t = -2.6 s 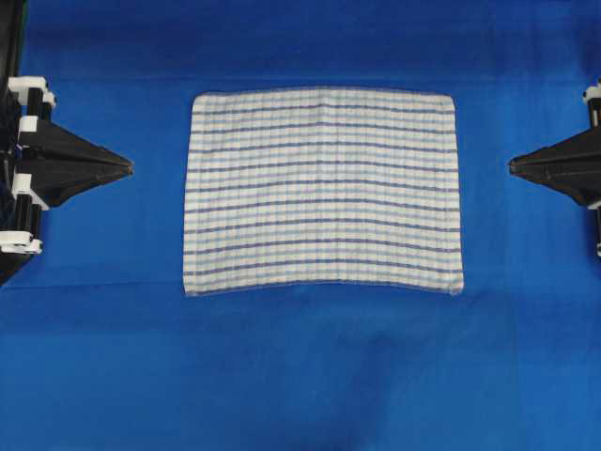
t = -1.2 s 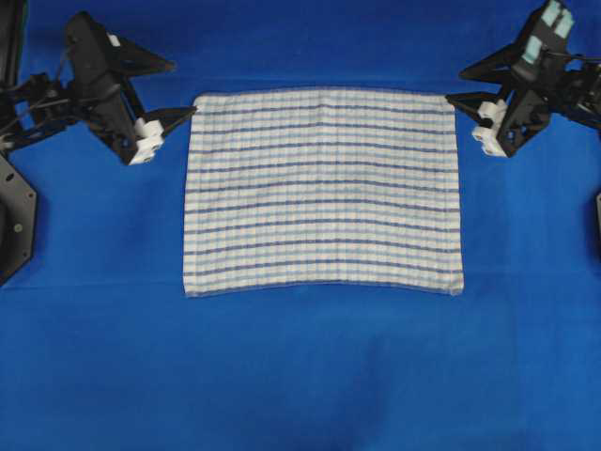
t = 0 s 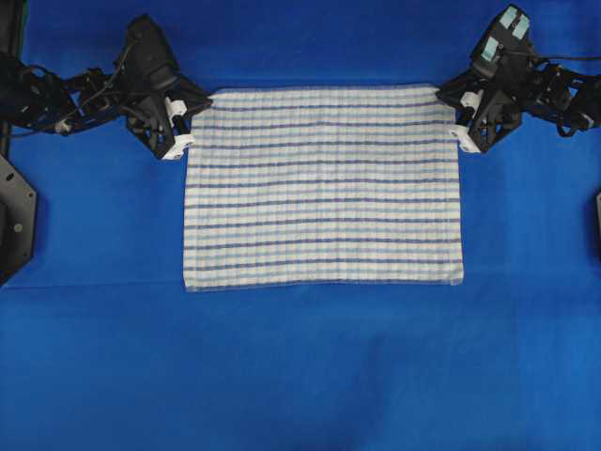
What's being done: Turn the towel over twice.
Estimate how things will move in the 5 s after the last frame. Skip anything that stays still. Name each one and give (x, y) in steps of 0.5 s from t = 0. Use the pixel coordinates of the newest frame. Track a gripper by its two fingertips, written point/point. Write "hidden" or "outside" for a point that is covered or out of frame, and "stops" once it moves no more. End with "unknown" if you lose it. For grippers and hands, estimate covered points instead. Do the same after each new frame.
white and blue striped towel: (323, 185) (324, 136) (324, 62) (322, 38) (323, 62) (324, 137) (323, 167) (323, 176) (323, 185) stops
robot's left gripper: (205, 90)/(208, 95) (198, 27)/(201, 33) outside outside (187, 38)/(190, 46) (198, 164)/(198, 170) (205, 235)/(205, 241) (204, 263)/(204, 269) (204, 240)/(198, 295) (199, 197)/(195, 253) (174, 124)/(178, 186)
robot's right gripper: (441, 102)/(450, 88) (457, 47)/(468, 33) outside outside (471, 54)/(480, 32) (464, 175)/(469, 156) (451, 244)/(454, 226) (444, 268)/(447, 250) (442, 286)/(451, 234) (436, 248)/(442, 192) (464, 163)/(477, 99)

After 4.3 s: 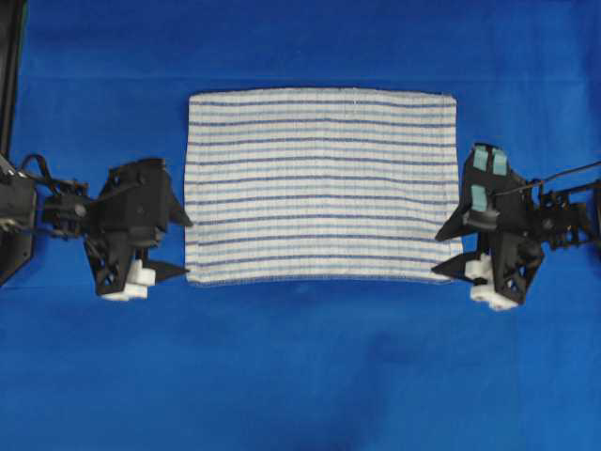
white and blue striped towel: (323, 185) (323, 185) (323, 185) (323, 185) (323, 185) (323, 185) (323, 181) (323, 151) (326, 98) (330, 37) (327, 35)
robot's left gripper: (198, 223)/(194, 277) (187, 144)/(189, 204) (171, 122)/(176, 183) (181, 83)/(195, 138) (199, 70)/(217, 118) (209, 69)/(227, 111) (208, 89)/(210, 93) (210, 81)/(212, 85) outside outside outside
robot's right gripper: (435, 280)/(441, 227) (451, 185)/(461, 124) (462, 159)/(476, 96) (456, 99)/(484, 48) (442, 101)/(469, 60) (432, 113)/(457, 75) (438, 102)/(448, 87) (441, 97)/(451, 81) (462, 3)/outside outside outside

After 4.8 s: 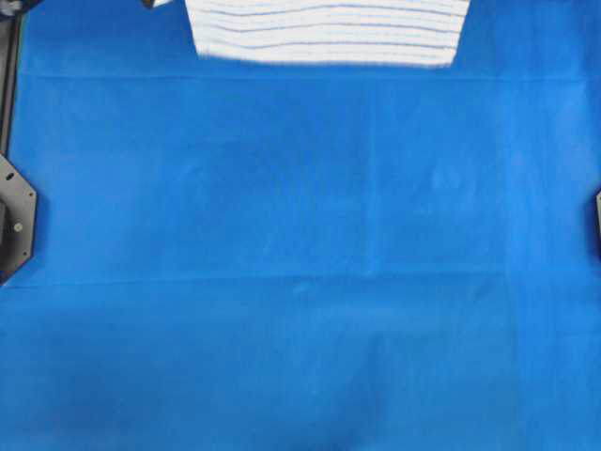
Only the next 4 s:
white and blue striped towel: (327, 17) (326, 64) (323, 109) (320, 147) (321, 158) (322, 166) (324, 175) stops
robot's left gripper: outside outside/(200, 1) (188, 119)/(189, 125) (197, 210)/(197, 215) (202, 236)/(202, 241) (205, 229)/(203, 256) (196, 222)/(189, 276) (182, 190)/(175, 253) (108, 129)/(106, 198)
robot's right gripper: outside outside (472, 139)/(479, 117) (466, 215)/(470, 195) (463, 249)/(468, 229) (460, 254)/(465, 227) (451, 267)/(461, 215) (459, 228)/(464, 165) (524, 171)/(536, 100)

